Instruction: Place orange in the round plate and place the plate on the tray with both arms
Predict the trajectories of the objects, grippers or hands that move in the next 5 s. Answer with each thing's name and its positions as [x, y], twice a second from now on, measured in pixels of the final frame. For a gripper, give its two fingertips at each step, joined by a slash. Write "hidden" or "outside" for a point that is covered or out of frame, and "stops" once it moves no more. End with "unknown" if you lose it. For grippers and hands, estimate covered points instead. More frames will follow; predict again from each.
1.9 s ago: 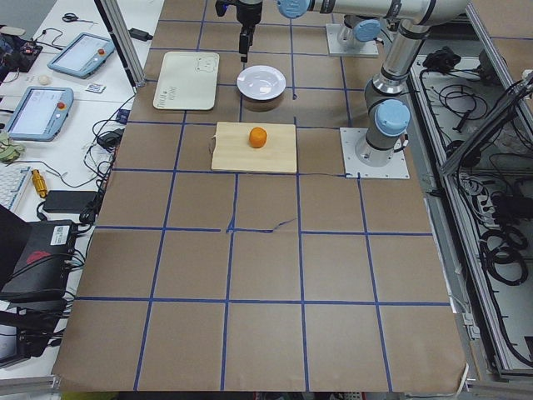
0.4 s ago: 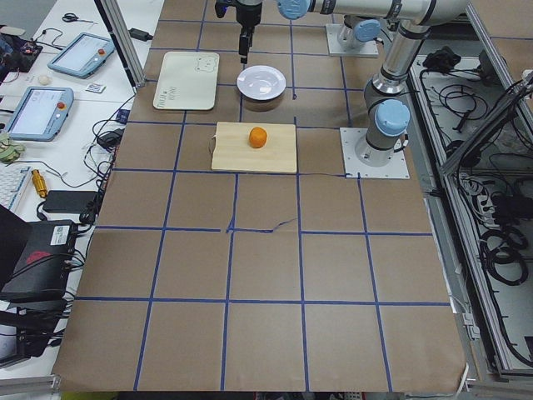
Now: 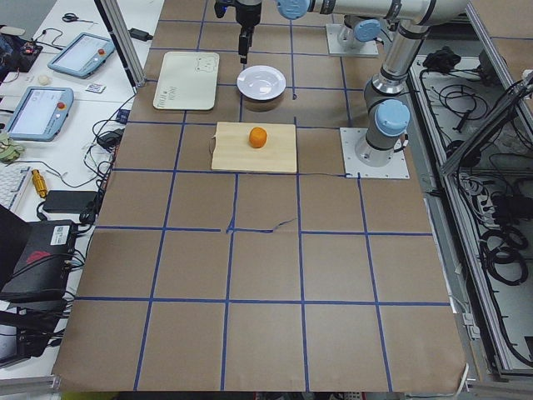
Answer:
orange: [258, 138] [258, 138] [258, 138] [258, 138] [258, 138] [256, 134] [254, 130] [253, 122] [256, 99] [262, 87] [265, 82]
robot's left gripper: [244, 64]/[248, 48] [241, 64]/[245, 48] [241, 70]/[245, 54] [252, 93]/[252, 77] [256, 120]/[255, 105] [257, 140]/[260, 126] [257, 145]/[260, 133] [254, 130]/[253, 118] [262, 99]/[256, 88] [271, 85]/[262, 77] [273, 86]/[262, 77]

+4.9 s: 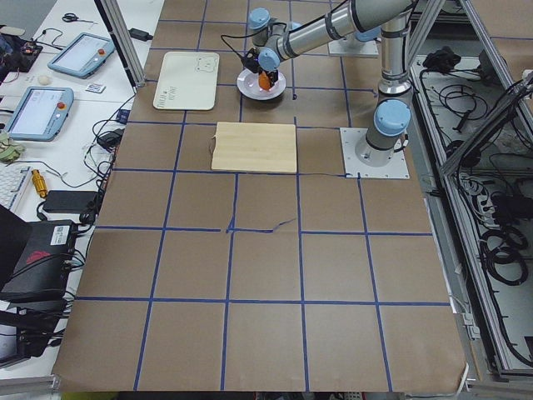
orange: [265, 82] [265, 82] [265, 83] [265, 83] [265, 83] [265, 83] [265, 84] [264, 85] [260, 83] [253, 80] [242, 76]
round white plate: [261, 82] [261, 82] [261, 82] [261, 82] [261, 82] [261, 82] [261, 83] [261, 84] [256, 82] [249, 77] [238, 73]
robot's left gripper: [273, 86]/[263, 78] [263, 80]/[252, 68] [245, 70]/[236, 56] [240, 59]/[241, 44] [247, 49]/[252, 34] [250, 49]/[255, 33] [251, 49]/[256, 33] [256, 52]/[261, 36] [257, 54]/[263, 38] [248, 49]/[254, 34] [249, 50]/[255, 34]
robot's right gripper: outside outside outside [246, 32]/[249, 26] [259, 61]/[262, 57] [262, 74]/[265, 70] [264, 77]/[267, 73] [264, 79]/[266, 76] [264, 79]/[265, 78] [257, 74]/[257, 74] [247, 68]/[248, 68]

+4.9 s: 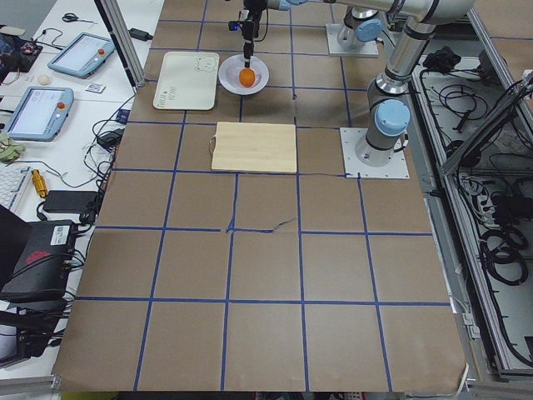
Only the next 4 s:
orange: [247, 78] [219, 70] [203, 70] [195, 75] [191, 78] stops
round white plate: [243, 74] [216, 66] [201, 67] [193, 73] [188, 76] stops
robot's right gripper: [250, 70]/[250, 69] [230, 59]/[230, 59] [201, 64]/[201, 64] [197, 69]/[199, 68] [193, 55]/[199, 51] [210, 27]/[215, 19] outside outside outside

